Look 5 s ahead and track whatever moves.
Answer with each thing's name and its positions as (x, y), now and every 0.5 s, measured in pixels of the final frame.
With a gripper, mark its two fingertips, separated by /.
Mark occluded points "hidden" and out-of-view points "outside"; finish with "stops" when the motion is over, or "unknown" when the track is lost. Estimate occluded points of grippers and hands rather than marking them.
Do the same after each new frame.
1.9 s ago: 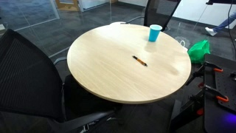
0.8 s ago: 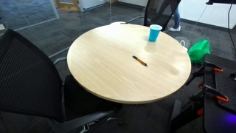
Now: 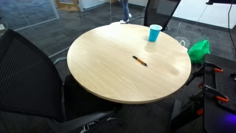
gripper: outside outside outside outside outside outside outside/(170, 3) (166, 8)/(164, 13) (163, 16)/(162, 21) (160, 22)/(159, 27) (155, 24)/(153, 29)

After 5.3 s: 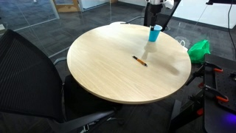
blue plastic cup: (155, 33) (155, 33) (155, 33) (154, 33) (153, 29) (150, 20) (144, 19) (136, 23) (130, 27) (124, 33) (118, 44)
gripper: (154, 26)/(152, 30) (154, 30)/(153, 34) (154, 33)/(153, 35) (153, 33)/(153, 34) (152, 29)/(152, 29) (150, 20)/(150, 20) (143, 19)/(143, 20) (134, 25)/(135, 26) (128, 32)/(128, 33) (125, 33)/(126, 34) (119, 46)/(119, 47)

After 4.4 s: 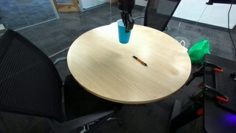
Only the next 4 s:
blue plastic cup: (125, 31) (119, 42) (115, 50) (115, 54) stops
gripper: (127, 32)/(127, 33) (119, 43)/(120, 44) (118, 53)/(118, 53) (117, 54)/(118, 55) (114, 52)/(120, 58) (111, 49)/(119, 59) (112, 41)/(120, 52) (124, 27)/(132, 39) (133, 24)/(140, 35)

